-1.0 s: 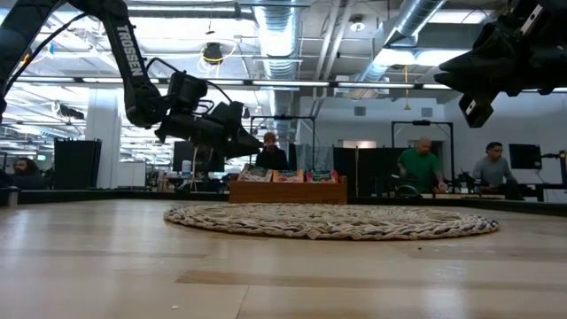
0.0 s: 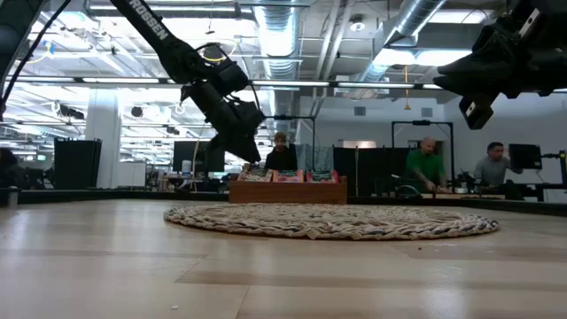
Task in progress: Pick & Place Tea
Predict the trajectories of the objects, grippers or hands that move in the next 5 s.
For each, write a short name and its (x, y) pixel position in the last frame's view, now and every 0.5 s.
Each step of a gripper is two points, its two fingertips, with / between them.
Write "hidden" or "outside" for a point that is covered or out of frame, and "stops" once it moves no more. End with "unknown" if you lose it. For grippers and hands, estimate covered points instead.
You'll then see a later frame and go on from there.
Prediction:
robot's left gripper: (254, 161)/(258, 159) (249, 165)/(254, 165) (243, 170)/(248, 169) (250, 158)/(254, 158) (245, 163)/(249, 163) (243, 170)/(247, 170) (239, 158)/(243, 158) (228, 83)/(228, 75) (172, 32)/(167, 20) (161, 57)/(155, 46) (162, 66)/(157, 56)
robot's right gripper: (438, 74)/(434, 82) (438, 73)/(434, 82) (438, 73)/(434, 82) (438, 73)/(434, 82) (438, 73)/(434, 81) (438, 73)/(434, 81) (438, 73)/(434, 81) (457, 37)/(450, 47) (463, 25)/(455, 35) (462, 27)/(454, 36) (448, 48)/(443, 56)

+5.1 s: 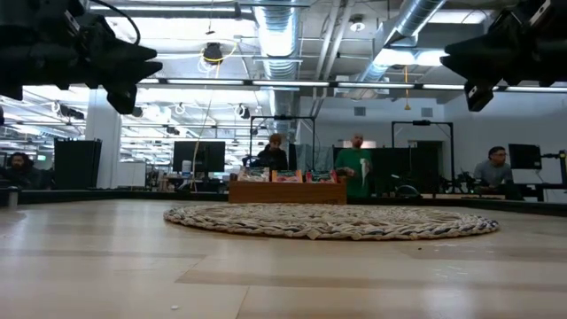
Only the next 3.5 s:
robot's right gripper: (445, 52)/(440, 59) (453, 75)/(447, 80) (459, 69)/(453, 76) stops

